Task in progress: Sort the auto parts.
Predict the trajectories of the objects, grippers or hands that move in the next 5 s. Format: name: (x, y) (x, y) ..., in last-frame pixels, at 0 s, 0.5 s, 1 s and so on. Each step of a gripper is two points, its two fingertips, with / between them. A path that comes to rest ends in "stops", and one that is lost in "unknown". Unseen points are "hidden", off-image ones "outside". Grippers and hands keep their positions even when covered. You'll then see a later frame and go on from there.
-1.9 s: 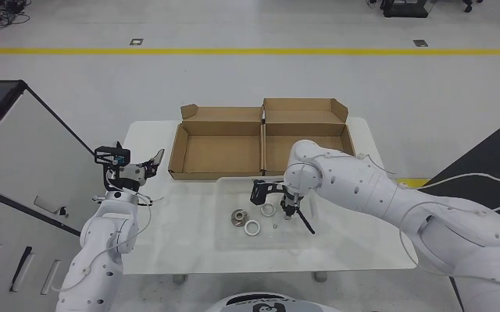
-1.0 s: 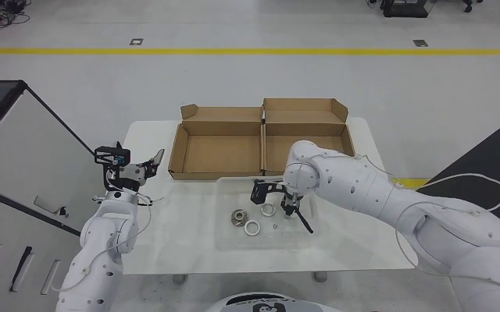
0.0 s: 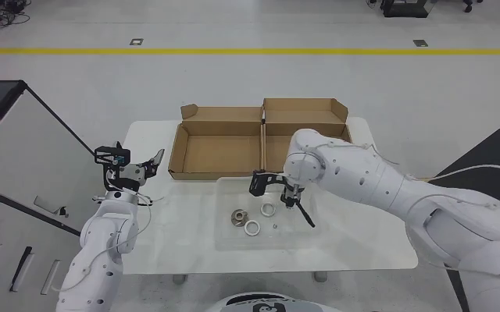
silver flange bolt: hidden hidden (264, 202) (267, 185) (260, 171) (259, 162) (260, 159) (270, 151) (305, 176) (341, 195) (355, 191)
robot's right gripper: (290, 203)/(290, 203) (283, 198)/(283, 198) (265, 197)/(265, 196) (269, 180)/(269, 179) (261, 166)/(261, 165) (259, 157)/(259, 156) (258, 156)/(258, 155) (268, 142)/(267, 141) (309, 168)/(308, 167) (336, 185)/(335, 184) (357, 176)/(356, 175)

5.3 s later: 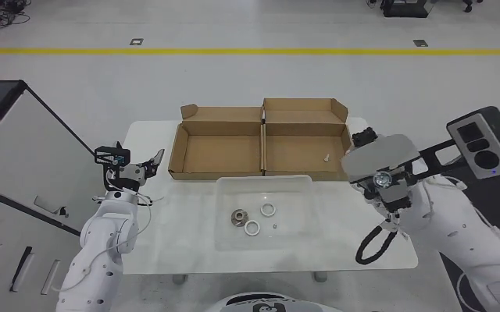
silver flange bolt: (382, 180) (309, 165) (360, 142) (337, 141) (339, 153) (359, 158) (338, 133) (320, 95) hidden hidden hidden
robot's right gripper: (373, 169)/(373, 167) (308, 157)/(307, 155) (370, 131)/(369, 130) (318, 136)/(317, 135) (342, 143)/(342, 142) (352, 149)/(351, 148) (339, 139)/(339, 138) (327, 86)/(327, 86) (285, 98)/(285, 98) (287, 108)/(287, 108) (289, 123)/(288, 123)

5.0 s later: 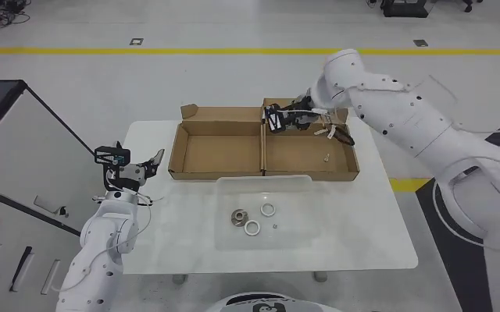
robot's right gripper: (289, 123)/(288, 123) (297, 136)/(297, 135) (310, 144)/(310, 144) (310, 154)/(310, 154) (309, 157)/(309, 157) (309, 163)/(308, 156) (307, 161)/(303, 135) (298, 151)/(290, 112) (297, 157)/(284, 113) (302, 183)/(286, 132) (295, 209)/(279, 157)

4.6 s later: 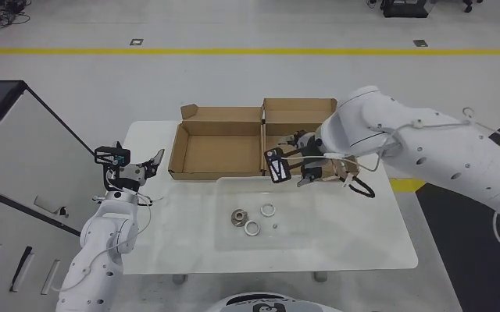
robot's right gripper: (301, 187)/(285, 136) (294, 215)/(278, 162) (289, 230)/(279, 177) (286, 230)/(281, 178) (286, 235)/(289, 187) (281, 226)/(285, 197) (279, 230)/(281, 209) (276, 233)/(278, 214) (274, 234)/(276, 217) stops

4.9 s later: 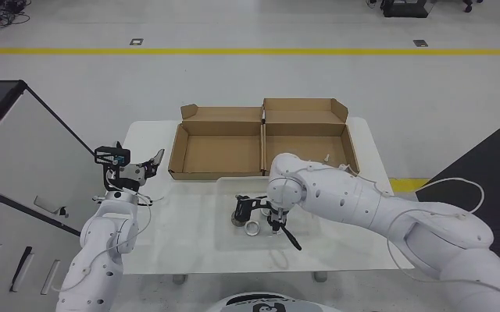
short silver flange bolt: hidden hidden hidden hidden hidden hidden (273, 190) (276, 182) (290, 190) (305, 197) (305, 206)
robot's right gripper: (276, 231)/(277, 219) (274, 230)/(276, 217) (274, 229)/(275, 217) (275, 222)/(275, 222) (268, 217)/(268, 216) (274, 199)/(274, 199) (274, 185)/(274, 185) (273, 174)/(273, 174) (280, 172)/(280, 172) (304, 190)/(303, 189) (304, 199)/(304, 198)

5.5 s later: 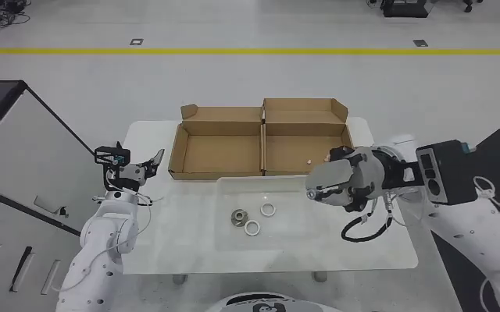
short silver flange bolt: (312, 193) (345, 192) (339, 185) (352, 176) (363, 169) (361, 170) (360, 171) (359, 171) (348, 145) (314, 96) (287, 88)
robot's right gripper: (311, 187)/(311, 186) (343, 182)/(342, 181) (358, 172)/(357, 171) (305, 173)/(304, 172) (382, 153)/(381, 151) (304, 165)/(303, 164) (339, 162)/(338, 160) (352, 162)/(352, 160) (352, 161)/(351, 160) (312, 74)/(312, 73) (283, 89)/(283, 88)

